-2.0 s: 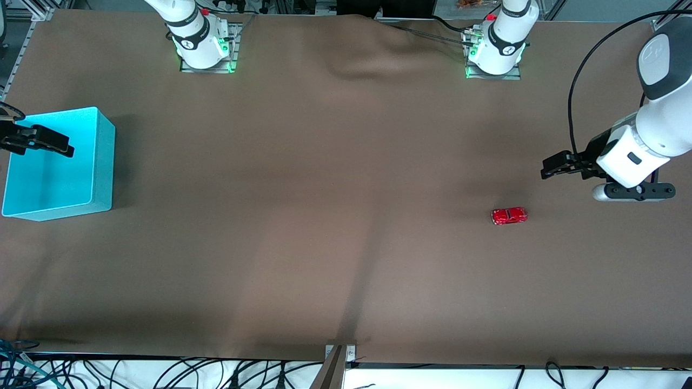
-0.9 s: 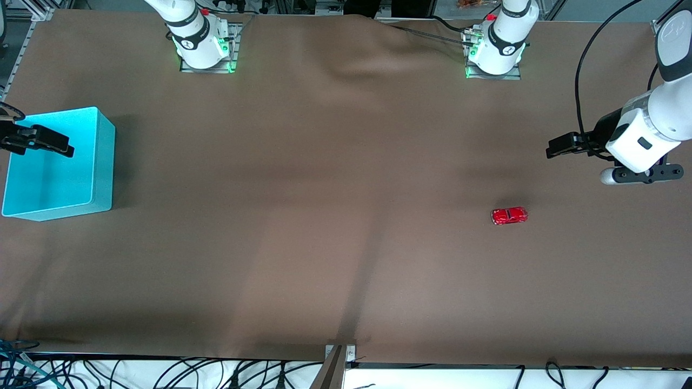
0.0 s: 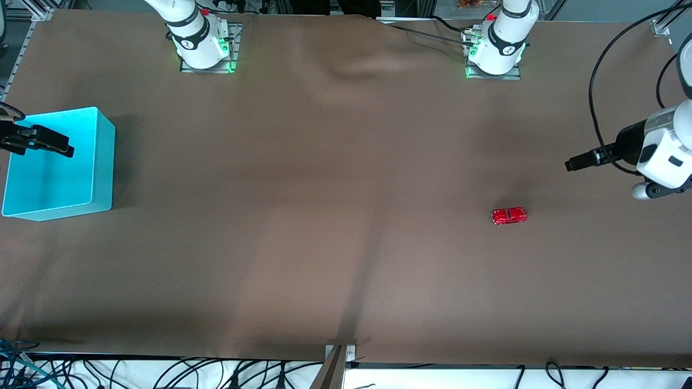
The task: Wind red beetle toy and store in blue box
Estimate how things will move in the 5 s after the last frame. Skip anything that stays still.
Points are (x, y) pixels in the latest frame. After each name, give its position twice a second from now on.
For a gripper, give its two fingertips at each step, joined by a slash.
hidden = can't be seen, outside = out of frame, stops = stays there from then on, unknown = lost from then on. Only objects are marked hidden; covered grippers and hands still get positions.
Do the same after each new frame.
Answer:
red beetle toy car: (509, 216) (509, 216) (509, 216) (509, 216) (509, 216) (509, 216) (503, 216) (477, 213) (451, 204) (451, 205) (460, 206)
robot's left gripper: (547, 199)/(569, 174) (533, 225)/(539, 195) (523, 226)/(523, 197) (518, 227)/(516, 199) (514, 229)/(510, 202) (507, 224)/(506, 211) (481, 220)/(479, 206) (452, 210)/(450, 197) (451, 212)/(450, 198) (459, 212)/(458, 199) (480, 215)/(480, 202)

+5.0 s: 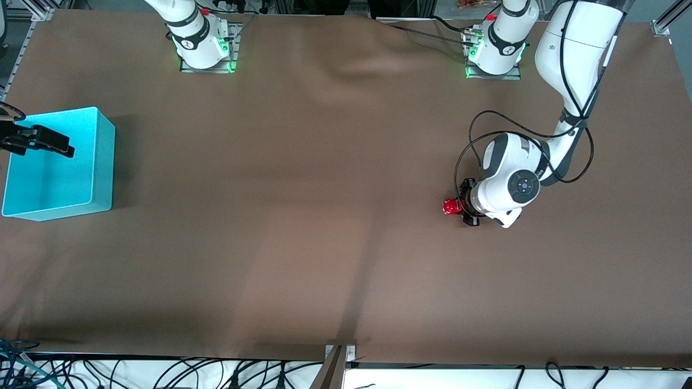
red beetle toy car: (460, 206) (480, 209) (496, 210) (505, 211) (509, 212) (512, 212) (514, 212) (515, 213) (516, 214) (508, 213) (446, 200)
robot's left gripper: (480, 215)/(480, 202) (497, 217)/(496, 203) (506, 218)/(506, 204) (509, 218)/(509, 205) (513, 218)/(513, 205) (514, 219)/(514, 205) (514, 219)/(514, 206) (513, 228)/(513, 206) stops

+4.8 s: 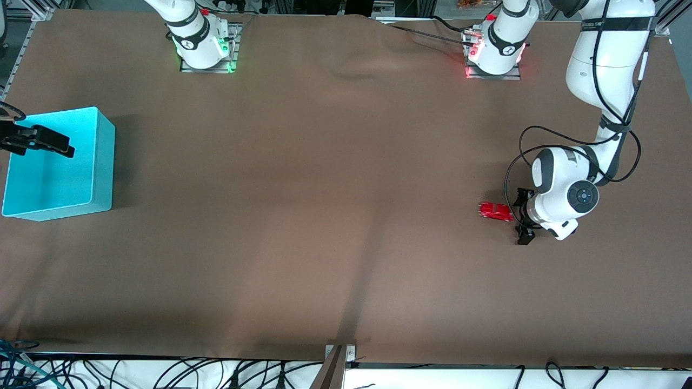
red beetle toy car: (495, 211) (373, 185) (228, 154) (146, 138) (133, 135) stops
robot's left gripper: (514, 231)/(514, 205) (514, 231)/(514, 205) (514, 231)/(514, 205) (521, 237)/(521, 209) (534, 239)/(534, 208) (541, 239)/(545, 208) (547, 225)/(566, 199) (557, 198)/(589, 186) (567, 174)/(605, 173) (538, 162)/(578, 167) (549, 139)/(591, 145)
robot's right gripper: (30, 151)/(74, 153) (30, 151)/(74, 153) (30, 151)/(74, 153) (31, 151)/(74, 153) (30, 151)/(73, 153) (30, 150)/(73, 154) (39, 146)/(74, 162) (51, 145)/(73, 172) (57, 140)/(67, 174) (66, 132)/(78, 168) (71, 134)/(83, 168)

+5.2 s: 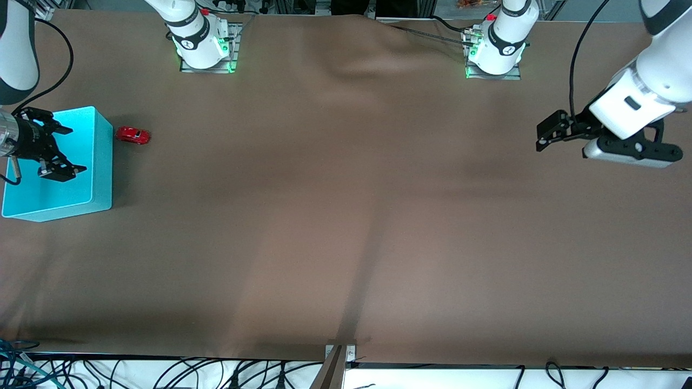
robot's left gripper: (556, 142)/(598, 146) (570, 144)/(611, 147) (577, 147)/(617, 148) (553, 154)/(592, 156) (541, 152)/(580, 156) (532, 153)/(571, 158) (529, 153)/(568, 158) stops
robot's right gripper: (72, 135)/(84, 169) (71, 138)/(81, 171) (87, 138)/(93, 168) (109, 136)/(113, 165) (120, 133)/(123, 160) (116, 128)/(118, 156) (125, 124)/(128, 151) (134, 126)/(135, 151) (133, 127)/(134, 149) stops

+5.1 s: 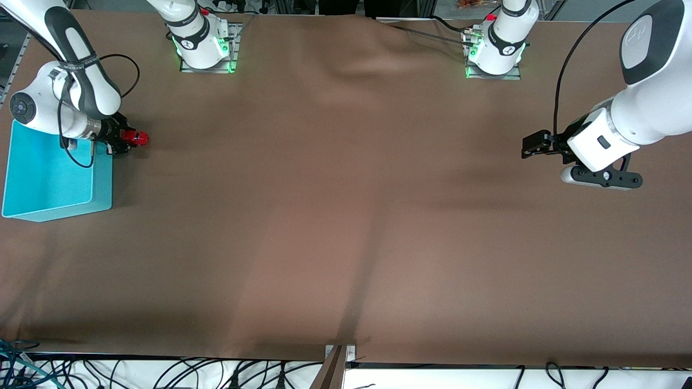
red beetle toy car: (132, 137) (134, 136) (133, 132) (129, 128) (120, 124) (103, 119) (79, 115) (54, 110) (44, 104) (42, 112) (51, 132)
robot's right gripper: (134, 130)/(134, 143) (131, 126)/(133, 138) (128, 124)/(131, 137) (117, 121)/(123, 134) (102, 117)/(112, 129) (71, 113)/(83, 123) (48, 104)/(62, 111) (39, 98)/(54, 103) (36, 108)/(51, 112) (45, 127)/(60, 130) (56, 146)/(70, 148)

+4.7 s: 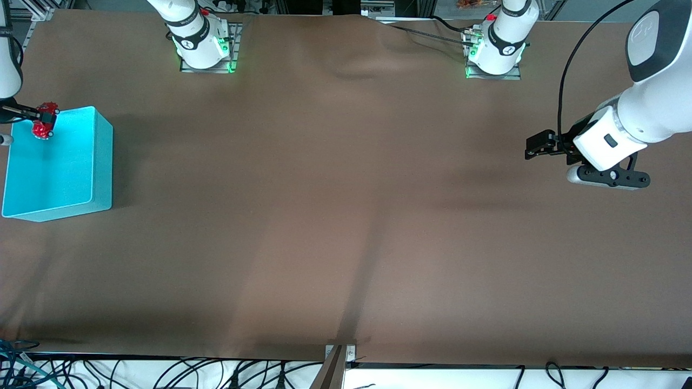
red beetle toy car: (45, 121) (55, 139) (67, 152) (75, 156) stops
robot's right gripper: (49, 135)/(64, 138) (60, 149)/(74, 151) (68, 153)/(82, 155) (59, 148)/(86, 154) (41, 138)/(71, 146) (11, 115)/(43, 125) outside/(24, 107) outside/(12, 92) outside outside/(11, 93) (9, 96)/(52, 106)

